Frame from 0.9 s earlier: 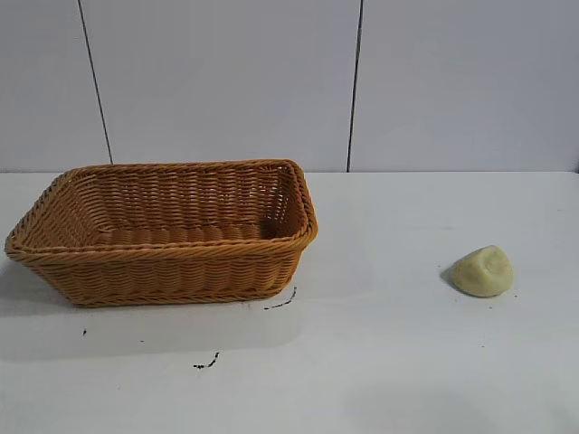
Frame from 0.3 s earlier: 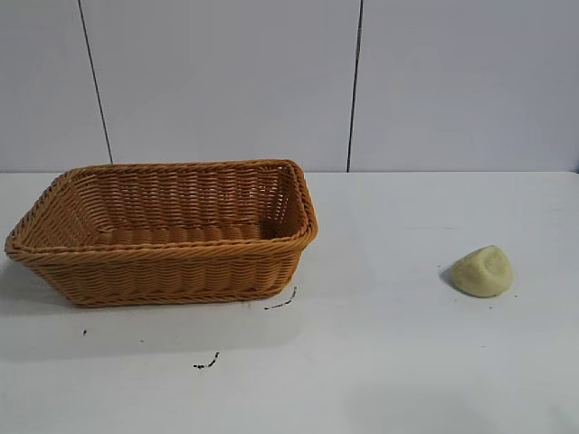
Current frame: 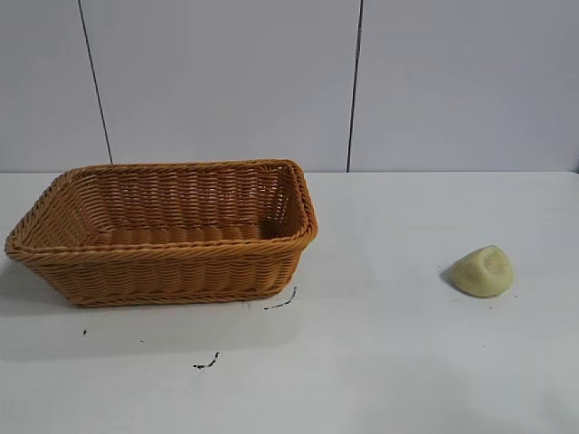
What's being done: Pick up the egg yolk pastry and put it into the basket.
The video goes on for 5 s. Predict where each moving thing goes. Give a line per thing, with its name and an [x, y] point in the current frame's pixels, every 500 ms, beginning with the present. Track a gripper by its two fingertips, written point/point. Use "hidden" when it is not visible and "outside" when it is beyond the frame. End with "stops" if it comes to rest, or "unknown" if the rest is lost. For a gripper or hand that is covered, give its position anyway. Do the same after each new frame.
pale yellow egg yolk pastry: [482, 271] [482, 271] [482, 271] [482, 271] [482, 271] [482, 271] [481, 188] [433, 95] [276, 92] [185, 189] [185, 231]
black robot gripper: outside outside [533, 199]/[577, 195] [457, 232]/[545, 228] [460, 261]/[528, 257] [467, 285]/[510, 281] [480, 200]/[501, 191] [430, 108]/[451, 98] [273, 106]/[291, 96] [185, 204]/[198, 193] [155, 236]/[221, 218]

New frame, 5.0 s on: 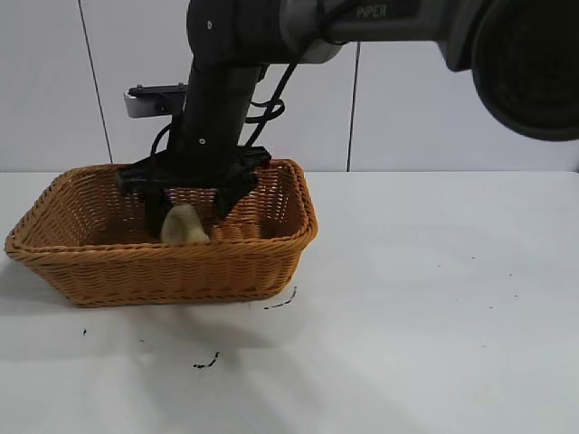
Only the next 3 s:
black robot gripper: [155, 236]/[221, 218] [198, 137]/[271, 126] [370, 117]/[441, 114] [467, 109]/[547, 109] outside outside outside

